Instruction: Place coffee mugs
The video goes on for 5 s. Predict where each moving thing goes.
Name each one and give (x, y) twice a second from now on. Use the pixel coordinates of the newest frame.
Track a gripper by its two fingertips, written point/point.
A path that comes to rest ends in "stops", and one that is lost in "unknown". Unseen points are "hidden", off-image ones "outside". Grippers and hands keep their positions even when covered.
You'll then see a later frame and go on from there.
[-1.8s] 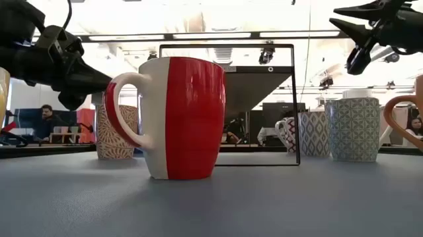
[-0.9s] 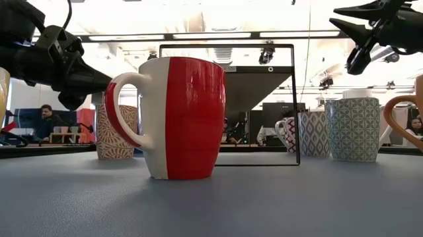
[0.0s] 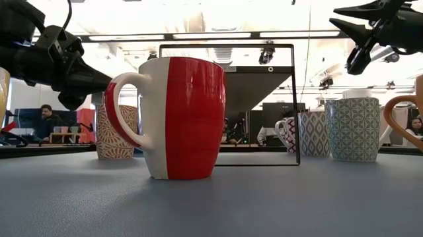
robot's left gripper: (114, 87)/(114, 85) (114, 87)/(114, 85) (114, 87)/(114, 85) (114, 87)/(114, 85) (117, 80)/(117, 78) (117, 68)/(118, 66) (122, 66)/(123, 66) (136, 89)/(137, 89) (131, 113)/(132, 113) (142, 117)/(146, 119) (146, 129)/(149, 130)

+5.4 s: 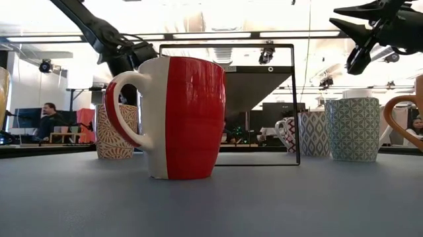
blue mug: hidden hidden hidden (179, 67) (181, 65) (183, 64) (187, 69) (190, 74) hidden hidden hidden
robot's left gripper: (148, 127)/(148, 127) (161, 98)/(161, 98) (174, 72)/(174, 72) (183, 59)/(183, 59) (186, 56)/(187, 56) (187, 56)/(187, 56) (194, 61)/(194, 61) (198, 71)/(198, 71) (199, 73)/(199, 73) (203, 75)/(203, 75) (206, 75)/(208, 74)

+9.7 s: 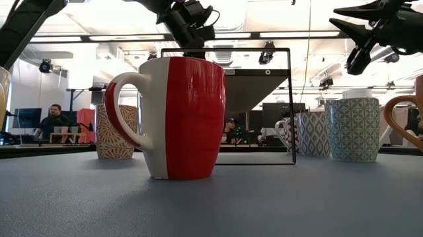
orange leaf-patterned mug: (116, 132) (116, 132) (116, 132) (116, 132) (116, 132) (116, 132) (116, 132) (126, 113) (137, 95) (147, 76) (165, 71)
robot's left gripper: (211, 74)/(211, 74) (211, 75)/(211, 75) (211, 75)/(211, 74) (209, 72)/(210, 71) (197, 60)/(197, 58) (155, 68)/(154, 66) (119, 91)/(117, 89) (117, 111)/(114, 110) (117, 114)/(116, 114) (147, 62)/(147, 62) (165, 55)/(165, 55)

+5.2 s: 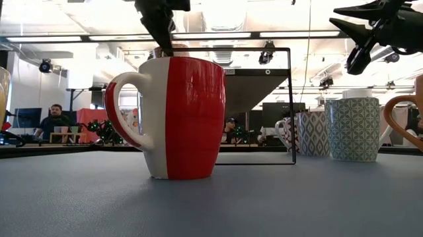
orange leaf-patterned mug: (172, 69) (185, 72) (195, 74) (197, 76) (199, 78) stops
robot's left gripper: (172, 56)/(172, 56) (186, 61)/(186, 61) (197, 61)/(197, 61) (199, 62)/(199, 62) (202, 64)/(202, 63) (203, 63)/(203, 62) (192, 33)/(192, 30) (155, 31)/(155, 28) (128, 61)/(129, 57) stops
robot's right gripper: (335, 9)/(332, 14) (335, 9)/(332, 14) (335, 9)/(332, 14) (335, 9)/(332, 14) (335, 9)/(332, 14) (335, 9)/(332, 14) (335, 9)/(332, 14) (335, 9)/(332, 14) (333, 10)/(331, 16) (331, 22)/(329, 27) (331, 25)/(331, 30)

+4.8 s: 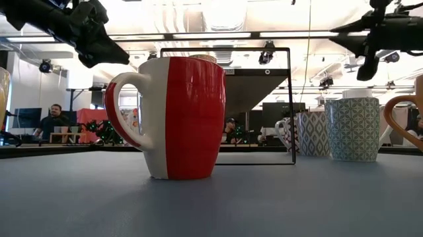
green patterned mug: (354, 130) (354, 130) (354, 130) (354, 130) (354, 130) (354, 130) (347, 120) (330, 94) (307, 77) (277, 73) (259, 76)
robot's left gripper: (129, 63)/(129, 59) (129, 63)/(129, 60) (128, 65)/(128, 61) (124, 71)/(124, 67) (123, 73)/(123, 70) (122, 75)/(122, 72) (122, 76)/(122, 72) (122, 76)/(122, 72) (122, 76)/(122, 72) (119, 79)/(119, 75) (119, 79)/(119, 75)
robot's right gripper: (332, 29)/(331, 34) (318, 22)/(318, 26) (325, 61)/(329, 65) (339, 78)/(345, 83) (338, 77)/(341, 82) (344, 87)/(345, 92) (344, 105)/(344, 106) (338, 79)/(338, 79) (295, 43)/(295, 43) (267, 46)/(267, 47) (255, 60)/(255, 60)

